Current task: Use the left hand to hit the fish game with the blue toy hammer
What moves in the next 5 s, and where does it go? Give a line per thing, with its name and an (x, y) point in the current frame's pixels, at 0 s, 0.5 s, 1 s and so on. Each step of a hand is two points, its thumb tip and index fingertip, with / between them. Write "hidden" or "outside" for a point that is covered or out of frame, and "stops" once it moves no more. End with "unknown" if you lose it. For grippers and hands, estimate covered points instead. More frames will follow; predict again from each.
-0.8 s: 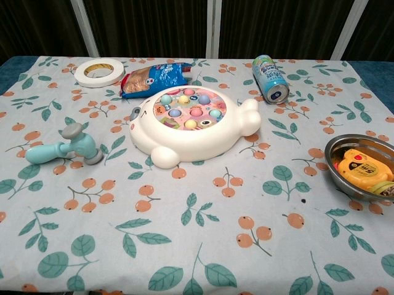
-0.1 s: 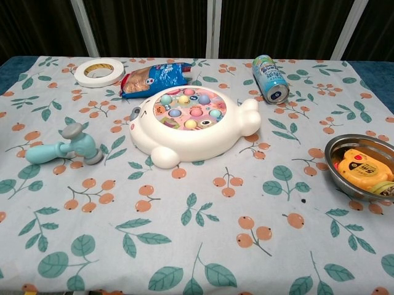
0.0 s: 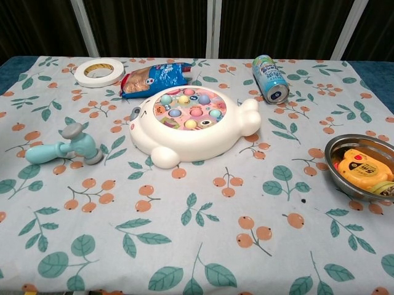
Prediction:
blue toy hammer: (69, 147) (69, 147) (69, 147) (69, 147) (69, 147) (69, 147) (69, 147) (69, 145) (66, 132) (98, 87) (142, 82)
left robot hand: outside outside (54, 162)/(71, 125) (62, 158)/(73, 130) (69, 155)/(76, 130) (70, 153)/(75, 130) (71, 153)/(76, 131) (72, 151)/(75, 131) (71, 139)/(73, 120) (100, 94)/(103, 74) (144, 88)/(151, 69)

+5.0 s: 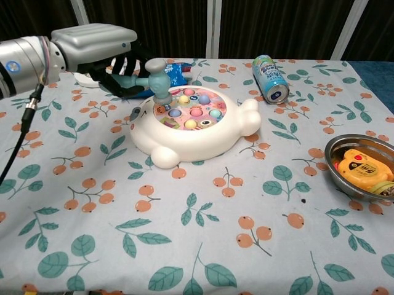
blue toy hammer: (142, 82) (155, 88) (169, 92) (179, 92) (190, 84) (196, 96) (166, 66) (98, 96) (95, 110) (93, 118) (93, 118)
left robot hand: (144, 88)/(151, 69) (155, 94)/(163, 75) (170, 97)/(179, 78) (181, 98)/(191, 79) (193, 91)/(204, 70) (199, 101)/(210, 83) (169, 75)/(177, 54) (102, 103)/(108, 83) (101, 119)/(106, 98) (99, 128)/(105, 107) (97, 122)/(103, 102)

